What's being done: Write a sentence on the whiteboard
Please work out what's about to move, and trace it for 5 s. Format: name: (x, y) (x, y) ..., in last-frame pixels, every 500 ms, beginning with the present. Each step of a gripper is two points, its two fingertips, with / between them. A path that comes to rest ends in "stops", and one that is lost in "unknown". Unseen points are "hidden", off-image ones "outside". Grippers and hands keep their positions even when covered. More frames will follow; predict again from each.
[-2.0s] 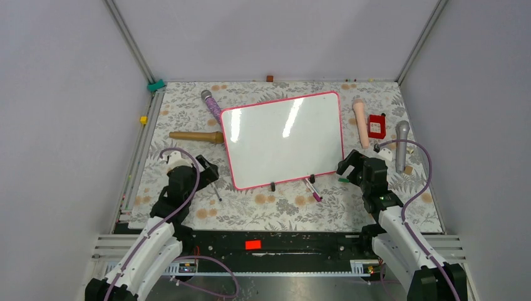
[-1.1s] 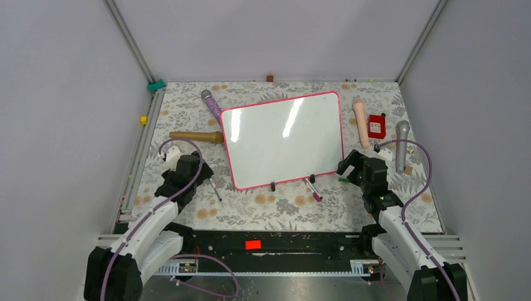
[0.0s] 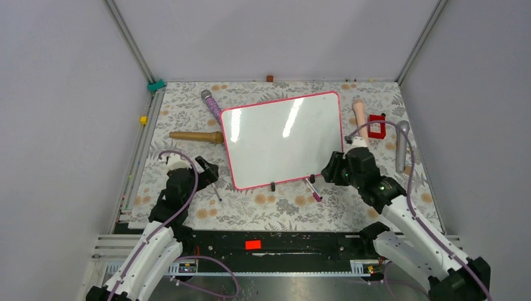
robot's left gripper: (197, 175)/(216, 166) (198, 175)/(217, 166) (198, 174)/(217, 166) (199, 174)/(217, 166) (199, 174)/(218, 166) (199, 173)/(217, 165) (198, 172)/(217, 164) (198, 173)/(217, 164) (198, 172)/(217, 164) (201, 173)/(218, 166) (215, 180)/(231, 172)
robot's right gripper: (322, 172)/(332, 173) (312, 193)/(320, 193) (313, 195)/(319, 195) (315, 196)/(321, 195) (316, 196)/(320, 196) (317, 196)/(318, 196) (317, 199)/(322, 199) (311, 192)/(315, 192) (307, 191)/(312, 191) stops

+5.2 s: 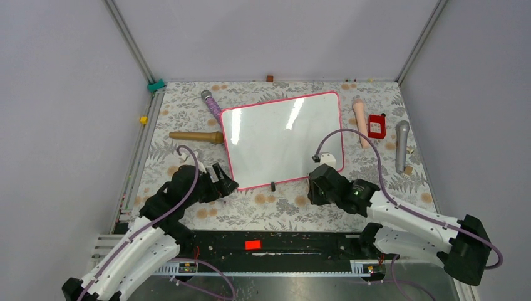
white marker with magenta ink: hidden (207, 198) (208, 198) (208, 196) (209, 195) (210, 195) (209, 192) (210, 180) (230, 165) (249, 164) (258, 159)
magenta marker cap: hidden hidden (195, 195) hidden (198, 190) (199, 190) (196, 187) (196, 172) (219, 150) (240, 147) (247, 141)
robot's left gripper: (218, 190)/(237, 184) (180, 202)/(197, 182) (184, 207)/(190, 196) (191, 205)/(197, 193) (188, 201)/(194, 187) (194, 197)/(199, 185) (192, 189)/(193, 189) (195, 171)/(195, 170) (220, 146)/(220, 146) (246, 146)/(246, 145) (247, 138)/(247, 138)
robot's right gripper: (308, 195)/(313, 195) (310, 194)/(315, 193) (311, 193)/(317, 192) (314, 189)/(320, 188) (315, 190)/(321, 189) (319, 190)/(325, 189) (320, 190)/(327, 189) (314, 188)/(322, 186) (303, 174)/(311, 172) (287, 171)/(298, 166) (281, 159)/(291, 157)

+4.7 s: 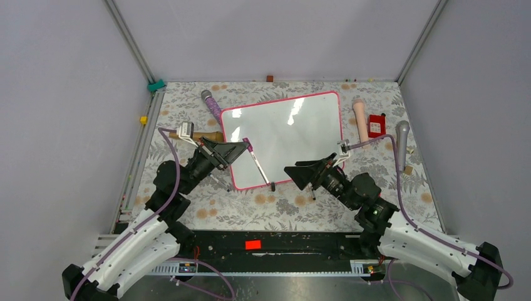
white marker with magenta ink: (257, 161) (258, 157) (259, 157) (262, 157) (263, 154) (265, 154) (269, 159) (273, 165) (273, 170) stops
magenta marker cap: (247, 145) (247, 140) (248, 140) (250, 139) (251, 138) (253, 139) (258, 144) (260, 151) (256, 160) stops
robot's left gripper: (248, 143)/(249, 143) (247, 139)/(247, 138) (250, 138)/(250, 138) (251, 138)/(251, 138) (253, 137)/(253, 136) (254, 135)/(253, 135) (252, 142)/(252, 140) (227, 145)/(238, 141) (246, 157)/(254, 153) (255, 162)/(258, 161) (257, 164)/(258, 163)
robot's right gripper: (285, 167)/(296, 162) (282, 155)/(290, 154) (276, 157)/(283, 158) (274, 155)/(280, 157) (272, 157)/(278, 157) (266, 161)/(268, 159) (271, 166)/(271, 166) (278, 169)/(278, 169) (279, 178)/(279, 178) (276, 177)/(276, 177) (274, 175)/(274, 175)

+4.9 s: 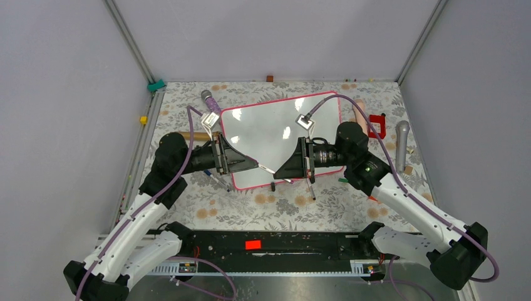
white marker with magenta ink: (272, 172) (272, 172) (271, 169) (269, 159) (275, 163) (284, 171) (298, 174) (311, 177) (321, 179) (328, 179) (336, 177)
magenta marker cap: (255, 163) hidden hidden hidden hidden hidden hidden hidden hidden (197, 195) (197, 194)
robot's left gripper: (257, 164)/(258, 163) (258, 163)/(259, 163) (256, 161)/(256, 161) (255, 153)/(255, 153) (256, 153)/(256, 152) (229, 148)/(229, 148) (209, 165)/(210, 163) (201, 187)/(202, 186) (202, 190)/(203, 188) (199, 198)/(207, 186) (194, 178)/(205, 163)
robot's right gripper: (274, 175)/(274, 175) (273, 176)/(273, 175) (279, 164)/(282, 162) (268, 156)/(269, 157) (266, 154)/(266, 154) (287, 170)/(288, 170) (297, 174)/(298, 175) (315, 174)/(316, 175) (314, 178)/(315, 178) (315, 176)/(316, 177) (327, 170)/(329, 170)

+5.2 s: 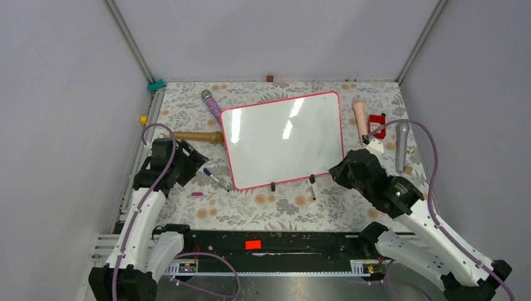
white marker with magenta ink: (340, 176) (334, 169) (329, 170) (327, 173) (326, 171) (322, 165) (313, 152) (308, 144) (309, 140) stops
robot's left gripper: (195, 173)/(207, 160) (195, 175)/(213, 162) (204, 177)/(226, 172) (207, 175)/(229, 173) (207, 173)/(229, 171) (208, 174)/(230, 172) (208, 173)/(230, 172) (209, 173)/(231, 172) (210, 173)/(232, 173) (214, 159)/(236, 160) (214, 153)/(237, 157)
robot's right gripper: (332, 170)/(333, 171) (330, 164)/(331, 165) (324, 167)/(325, 167) (320, 168)/(321, 169) (324, 170)/(325, 170) (314, 159)/(316, 159) (310, 148)/(311, 148) (303, 137)/(305, 137) (305, 135)/(307, 135) (307, 133)/(308, 132) (300, 132)/(301, 131)

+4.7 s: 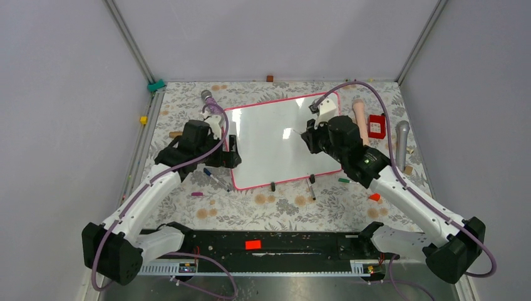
white marker with magenta ink: (308, 140) (305, 137) (304, 134) (302, 134) (300, 137) (296, 138) (292, 138) (291, 139) (292, 139) (290, 138) (287, 138)
robot's left gripper: (218, 157)/(240, 160) (213, 154)/(236, 157) (219, 158)/(240, 160) (227, 162)/(244, 162) (212, 149)/(230, 146) (217, 131)/(232, 129) (223, 143)/(236, 144) (226, 131)/(237, 132) (220, 115)/(232, 117) (225, 125)/(234, 126) (228, 135)/(234, 134)
robot's right gripper: (303, 134)/(305, 133) (302, 131)/(303, 131) (300, 130)/(301, 130) (297, 131)/(298, 131) (296, 135)/(297, 134) (293, 136)/(294, 136) (287, 139)/(288, 138) (286, 137)/(287, 136) (288, 138)/(289, 137) (285, 138)/(286, 137) (282, 137)/(283, 136)

